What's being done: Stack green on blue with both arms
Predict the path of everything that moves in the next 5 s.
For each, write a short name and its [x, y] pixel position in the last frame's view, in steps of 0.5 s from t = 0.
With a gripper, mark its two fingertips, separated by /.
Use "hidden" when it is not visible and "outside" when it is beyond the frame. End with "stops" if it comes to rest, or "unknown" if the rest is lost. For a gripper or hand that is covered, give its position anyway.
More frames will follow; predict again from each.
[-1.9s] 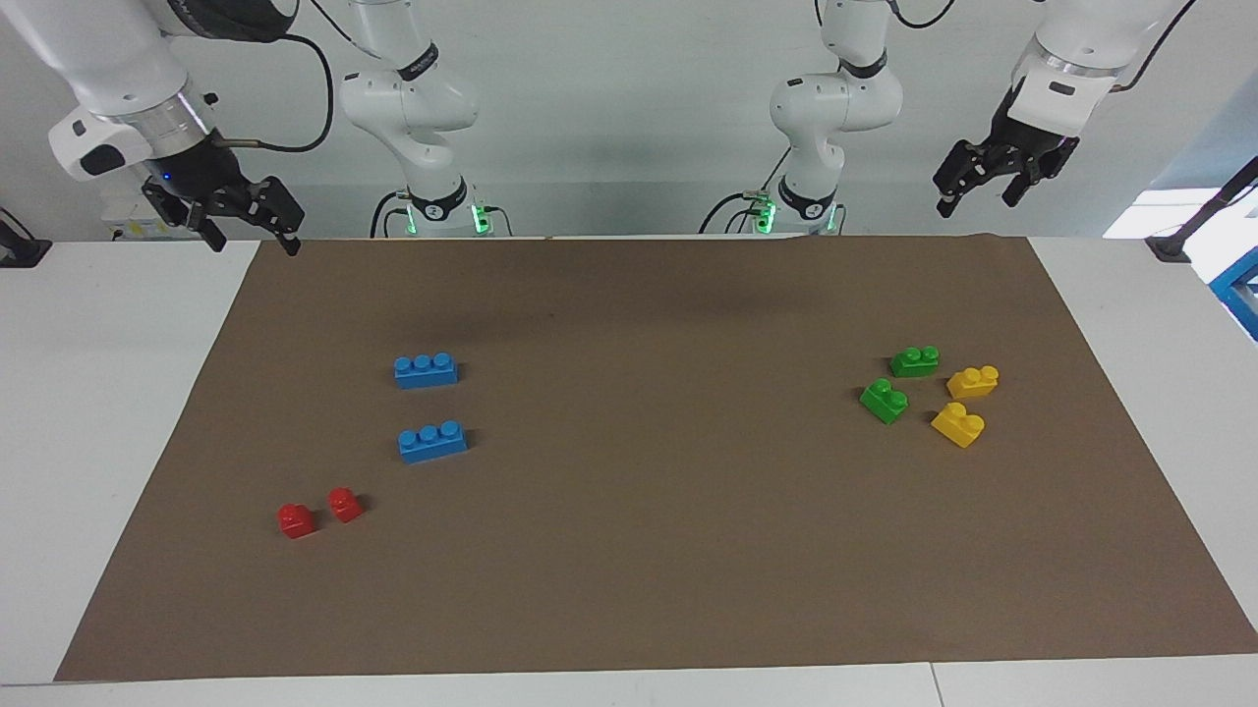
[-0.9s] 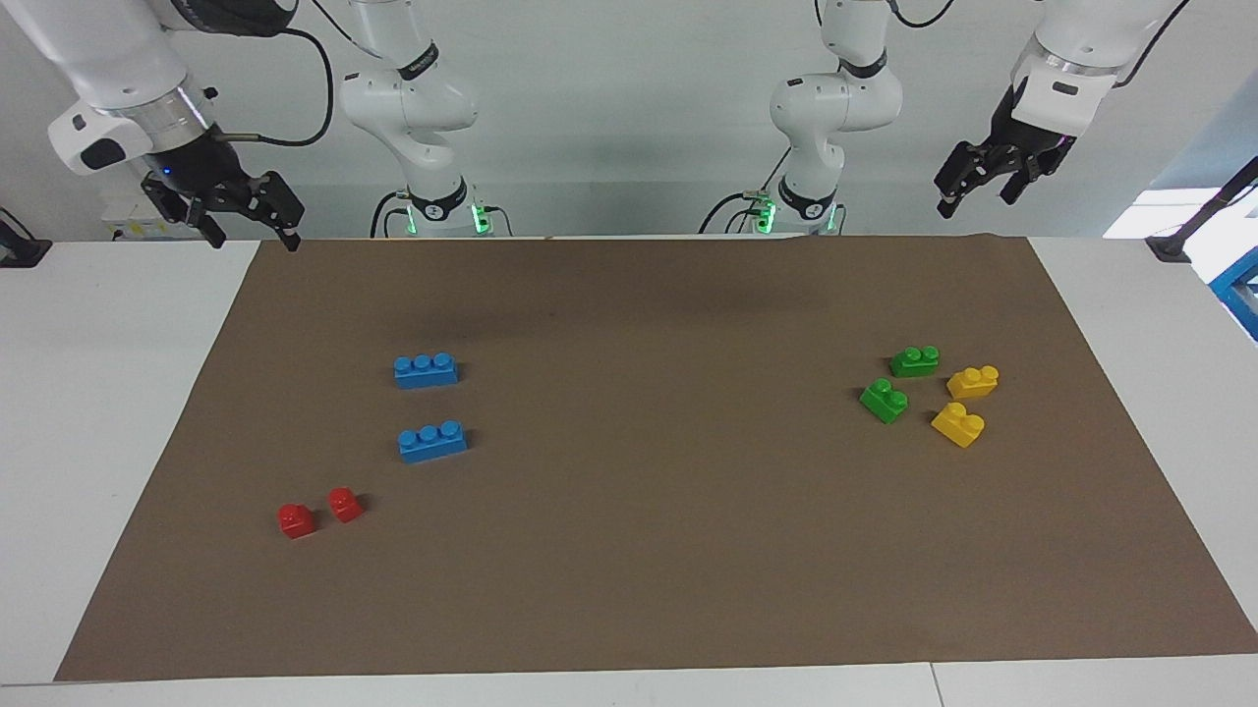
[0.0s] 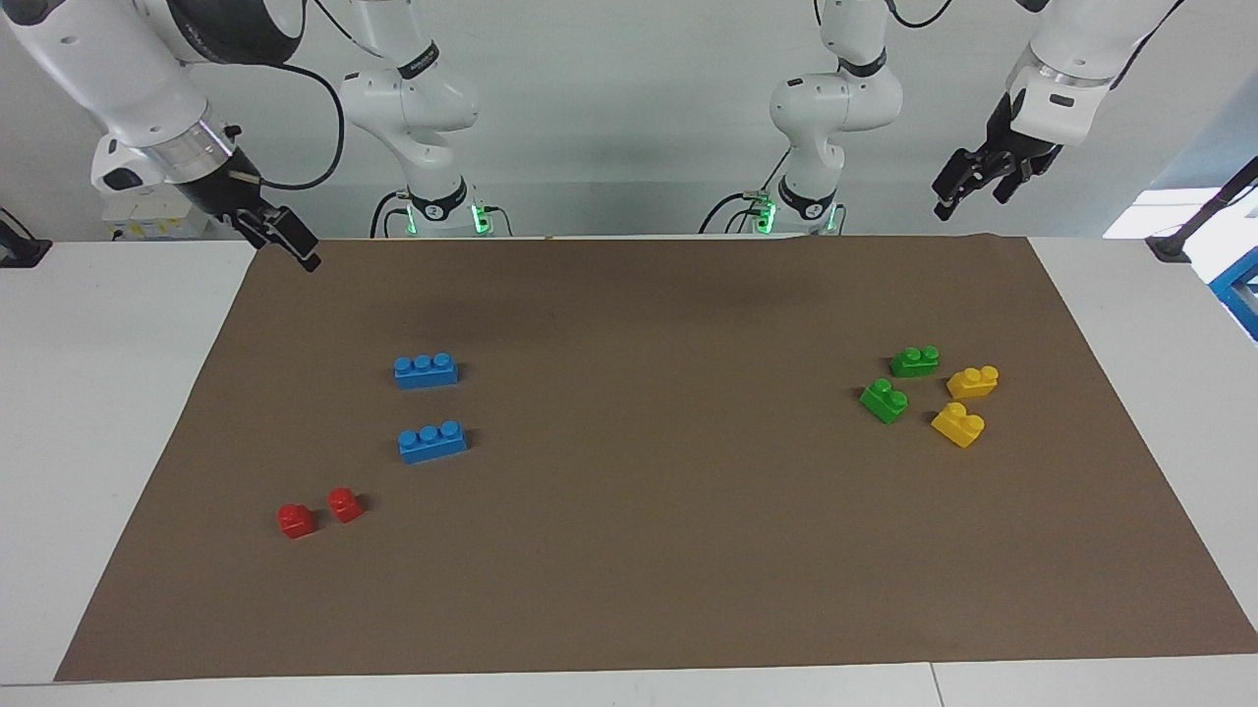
robot's left gripper: [942, 224]/[992, 205] [921, 257]/[962, 232] [913, 301]/[940, 269] [906, 358]/[925, 324] [878, 396]/[901, 363] [877, 404]/[900, 372] [880, 416]/[905, 386] [884, 426]/[908, 398] [884, 431]/[909, 403] [889, 425]/[899, 414] [890, 423]/[901, 412]
robot's right gripper: [294, 253]/[321, 287] [332, 296]/[345, 340] [347, 345]/[353, 392] [351, 382]/[356, 430] [375, 410]/[381, 458] [393, 428]/[398, 476] [412, 441]/[417, 488] [415, 444]/[420, 491] [415, 449]/[419, 496] [417, 456]/[423, 492] [427, 458]/[433, 475]

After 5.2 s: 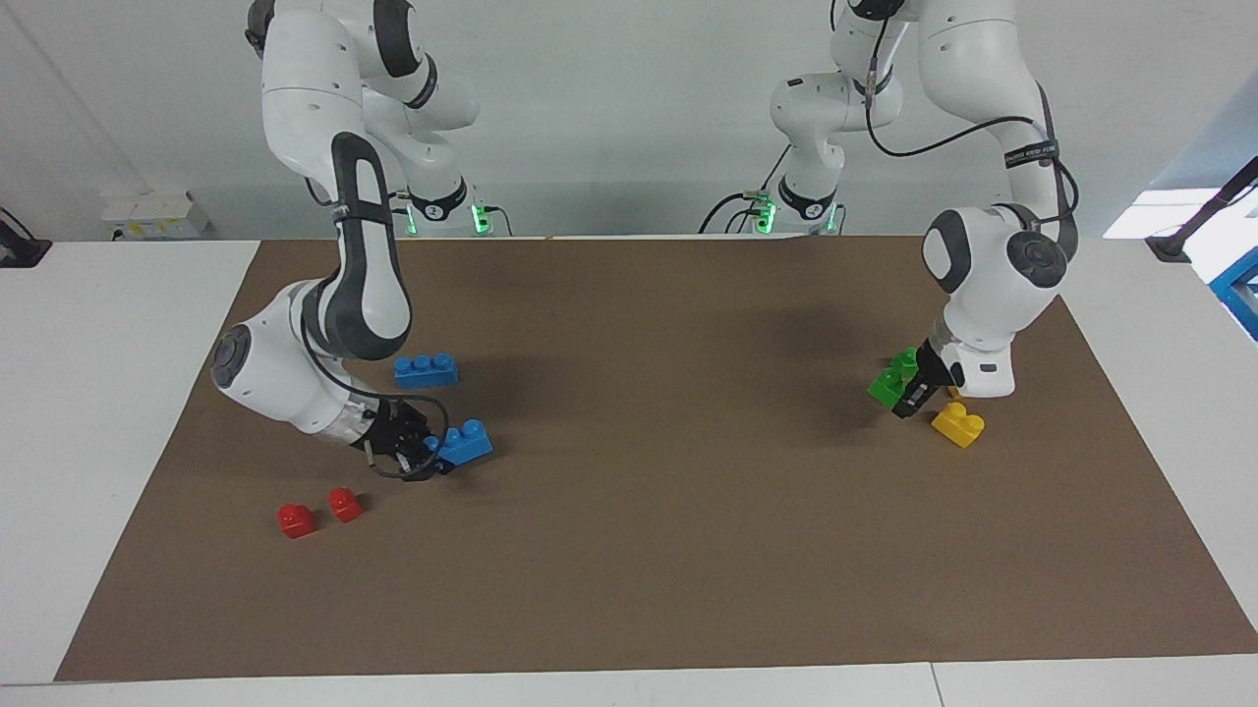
blue brick: [460, 446] [552, 420] [595, 416] [610, 419] stops
green brick: [890, 389] [882, 348] [840, 315] [787, 297] [733, 301] [696, 318] [648, 344] [618, 361] [609, 377] [610, 383] [611, 388]
robot's left gripper: [899, 416]/[908, 403] [896, 375]/[899, 359] [877, 325]/[870, 307] [815, 315]/[810, 298] [746, 321]/[741, 304] [696, 347]/[692, 332] [659, 366]/[655, 352] [636, 379]/[634, 366] [629, 395]/[627, 382] [631, 398]/[628, 385] [633, 406]/[630, 393]
robot's right gripper: [442, 452]/[447, 469] [538, 420]/[545, 437] [584, 424]/[590, 440] stops

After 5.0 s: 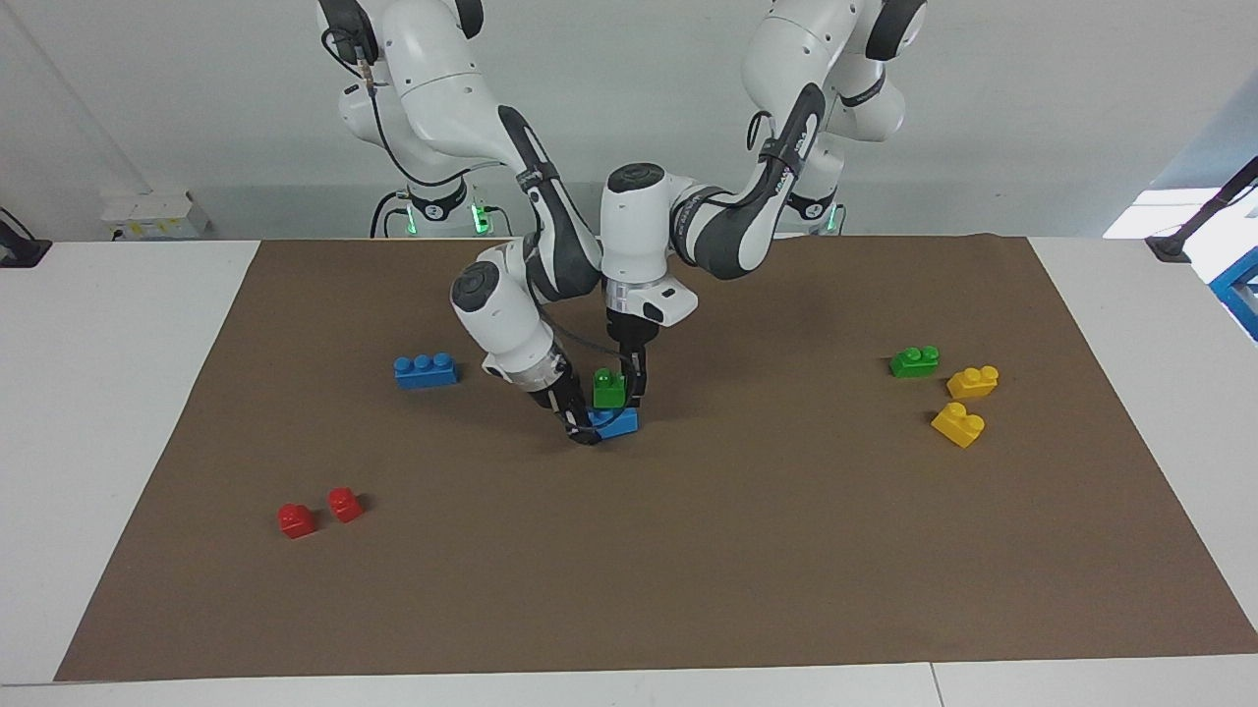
robot's left gripper: [633, 406]/[630, 393] [636, 407]/[634, 393] [637, 409]/[635, 395] [637, 409]/[634, 395] [636, 409]/[634, 395] [635, 410]/[632, 396] [633, 414]/[630, 401] [640, 417]/[637, 401] [648, 421]/[642, 385] [669, 416]/[667, 380] [747, 445]/[740, 405]

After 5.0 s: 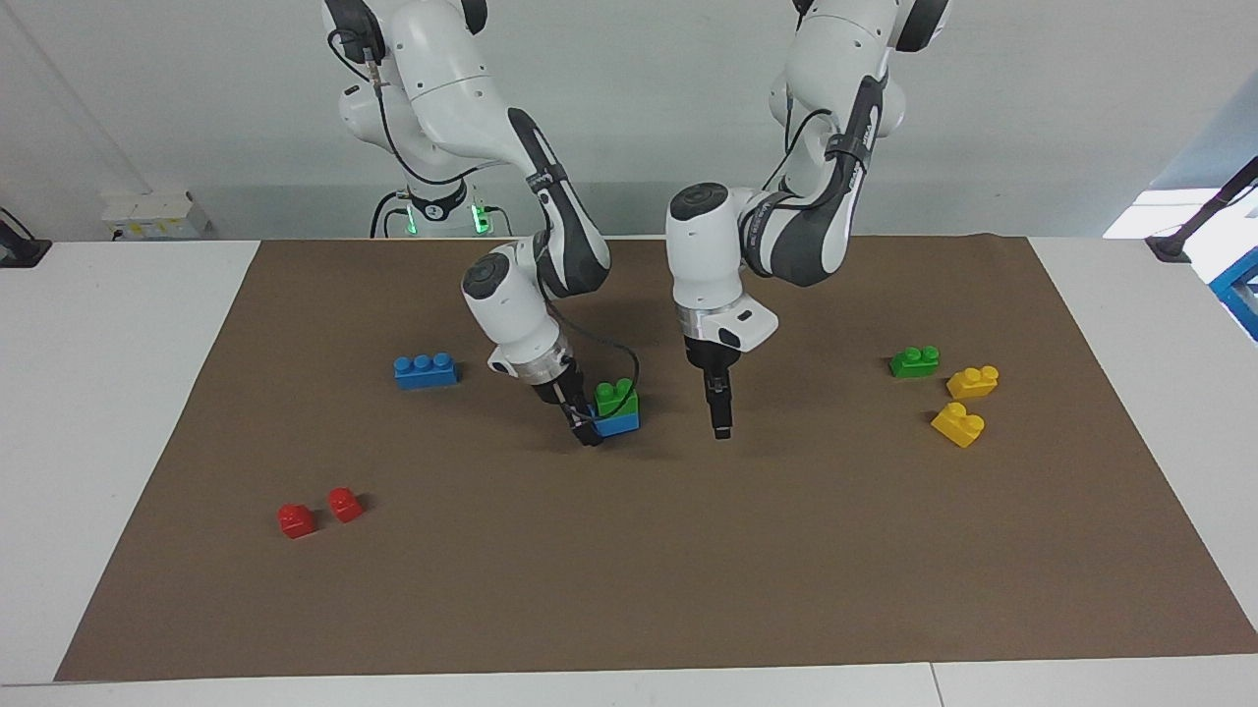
robot's left gripper: [743, 443]/[736, 404] [820, 460]/[823, 416] [898, 431]/[920, 392] [961, 371]/[1007, 348] [972, 313]/[1028, 299] [982, 280]/[1038, 264] [953, 274]/[1011, 261] [953, 255]/[1011, 243] stops
robot's right gripper: [590, 425]/[597, 444] [588, 419]/[598, 446] [584, 410]/[597, 447] [544, 405]/[559, 444] [499, 380]/[522, 418] [416, 351]/[452, 379] [340, 317]/[388, 336] [292, 237]/[355, 246] [281, 227]/[348, 234] stops

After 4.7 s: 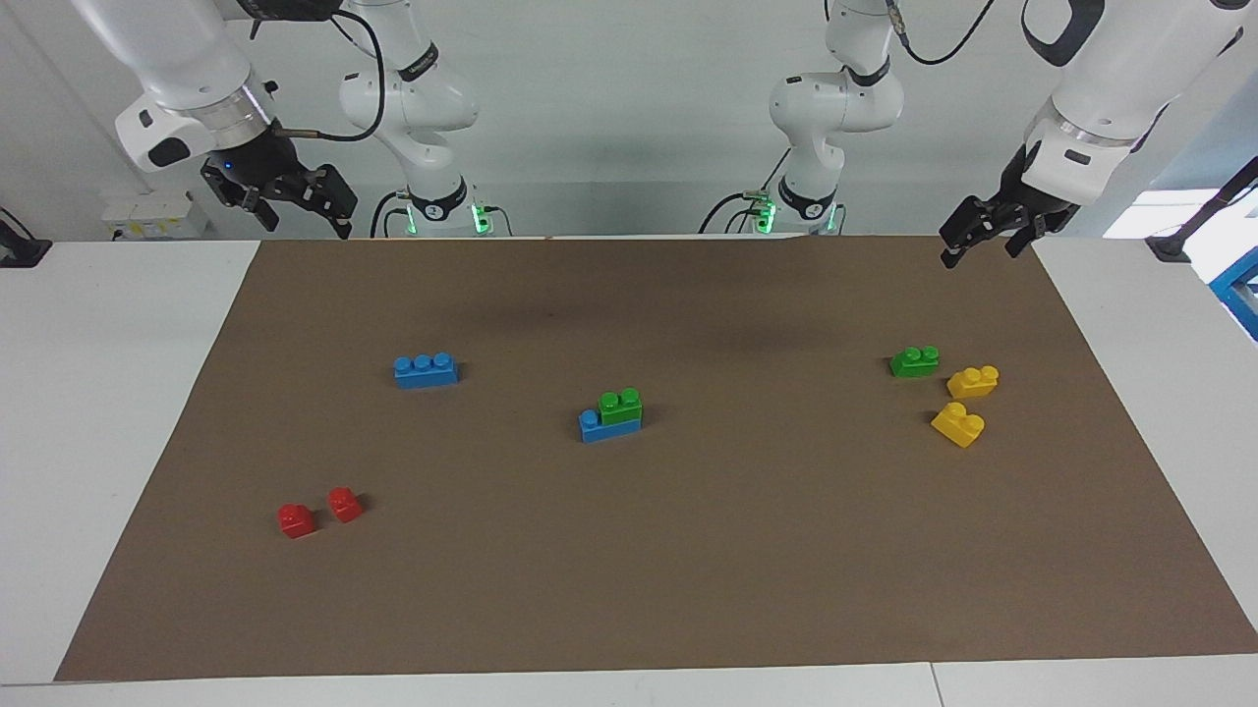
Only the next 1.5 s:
robot's right gripper: [276, 226]/[344, 233] [261, 223]/[329, 233] [246, 221]/[315, 233] [238, 220]/[306, 234]

